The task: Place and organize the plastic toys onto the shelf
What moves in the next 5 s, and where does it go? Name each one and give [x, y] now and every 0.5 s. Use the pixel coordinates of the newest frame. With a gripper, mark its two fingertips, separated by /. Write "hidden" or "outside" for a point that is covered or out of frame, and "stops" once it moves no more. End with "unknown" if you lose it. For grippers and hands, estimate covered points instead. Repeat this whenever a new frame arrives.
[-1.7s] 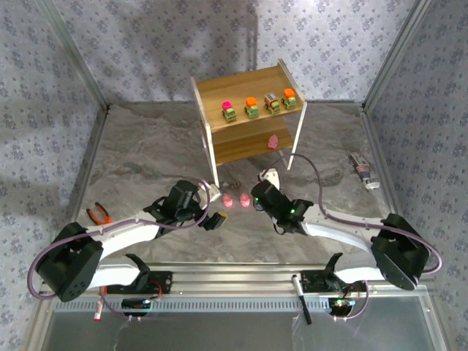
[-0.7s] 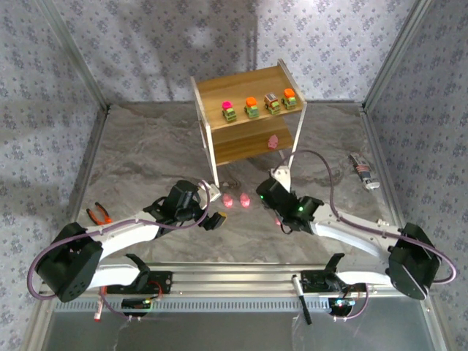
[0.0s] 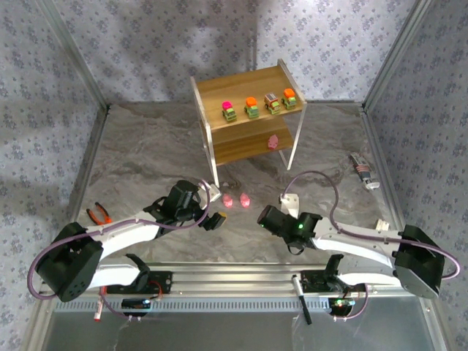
robot's right gripper: [277, 219]/[289, 220] [271, 227]/[285, 229] [269, 226]/[283, 227] [263, 219]/[277, 220] [259, 212]/[273, 212] [253, 205]/[267, 206] [267, 202]/[284, 201] [274, 212]/[292, 209] [268, 214]/[285, 210] [264, 213]/[281, 209] [260, 218]/[278, 214]

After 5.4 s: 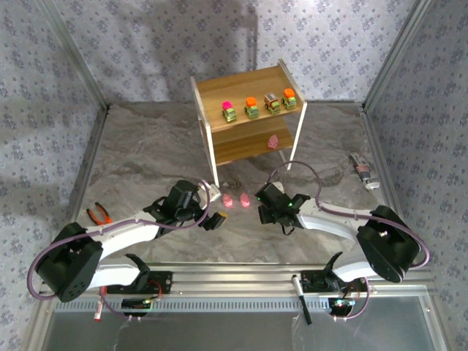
robot's right gripper: [265, 213]/[280, 211] [267, 215]/[279, 213] [267, 216]/[279, 214] [265, 212]/[277, 210] [266, 212]/[277, 210] [268, 213]/[277, 212] [270, 213]/[274, 212] [263, 201]/[267, 201] [255, 169]/[258, 168] [256, 154]/[260, 155] [260, 146]/[264, 147]

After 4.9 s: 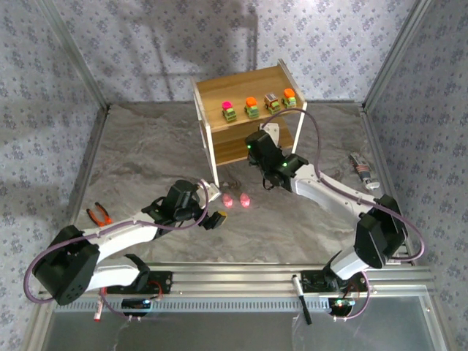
robot's left gripper: [208, 194]/[224, 213] [208, 194]/[224, 213] [206, 190]/[222, 209] [204, 183]/[222, 201] [203, 183]/[221, 202] [203, 183]/[221, 202] [203, 183]/[221, 202] [203, 183]/[221, 202] [203, 183]/[221, 202] [203, 183]/[221, 202] [202, 188]/[219, 208]
robot's right gripper: [260, 148]/[263, 148] [260, 147]/[264, 147] [259, 144]/[264, 144] [258, 143]/[265, 144] [258, 144]/[265, 144] [257, 144]/[266, 144] [256, 144]/[267, 144] [255, 144]/[266, 145] [255, 147]/[267, 147] [255, 149]/[268, 149] [253, 183]/[267, 182]

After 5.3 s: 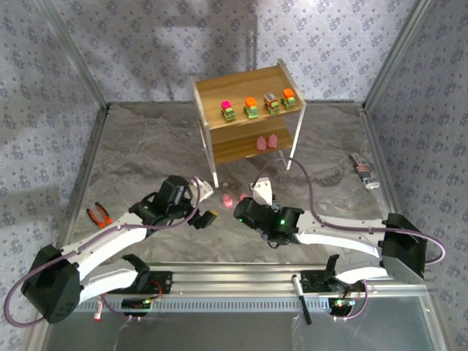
robot's left gripper: [197, 193]/[214, 213] [184, 188]/[203, 206] [186, 188]/[205, 205] [187, 189]/[206, 206] [189, 191]/[207, 208] stops
robot's right gripper: [251, 199]/[264, 197] [243, 210]/[256, 208] [241, 211]/[253, 210] [246, 207]/[257, 206] [244, 206]/[256, 204] [245, 203]/[253, 201] [246, 201]/[251, 200] [243, 202]/[254, 199] [242, 194]/[253, 192] stops

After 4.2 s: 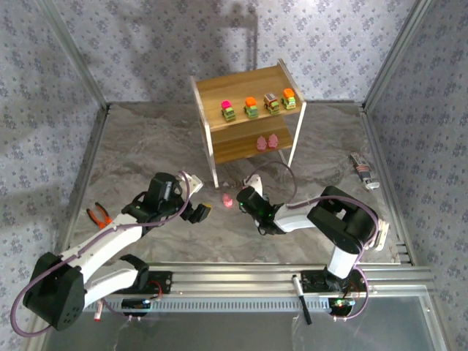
pink toy pig: hidden hidden hidden [246, 181] [249, 163] [251, 147] [249, 139] hidden hidden hidden hidden
robot's left gripper: [191, 189]/[209, 206] [191, 189]/[209, 206] [191, 189]/[209, 206] [192, 189]/[210, 206] [196, 185]/[214, 203] [204, 179]/[222, 196] [205, 173]/[225, 189] stops
robot's right gripper: [244, 194]/[252, 192] [245, 194]/[251, 193] [245, 191]/[250, 190] [246, 187]/[250, 186] [248, 169]/[253, 169] [249, 155]/[254, 155] [245, 147]/[250, 148] [249, 146]/[254, 147] [250, 147]/[255, 148] [248, 146]/[253, 148] [244, 148]/[253, 150]

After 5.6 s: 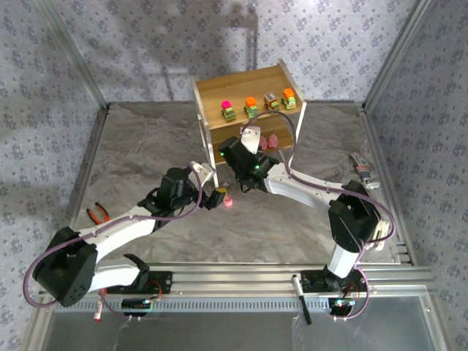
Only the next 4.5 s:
robot's left gripper: [204, 174]/[224, 189] [204, 174]/[224, 189] [203, 178]/[222, 195] [191, 182]/[210, 198] [186, 182]/[206, 196] [187, 182]/[207, 197] stops
robot's right gripper: [242, 146]/[253, 148] [239, 148]/[251, 149] [244, 170]/[258, 170] [226, 199]/[241, 197] [223, 210]/[239, 208] [223, 208]/[240, 206] [224, 207]/[241, 205] [224, 205]/[237, 203] [226, 203]/[233, 202] [229, 202]/[234, 202]

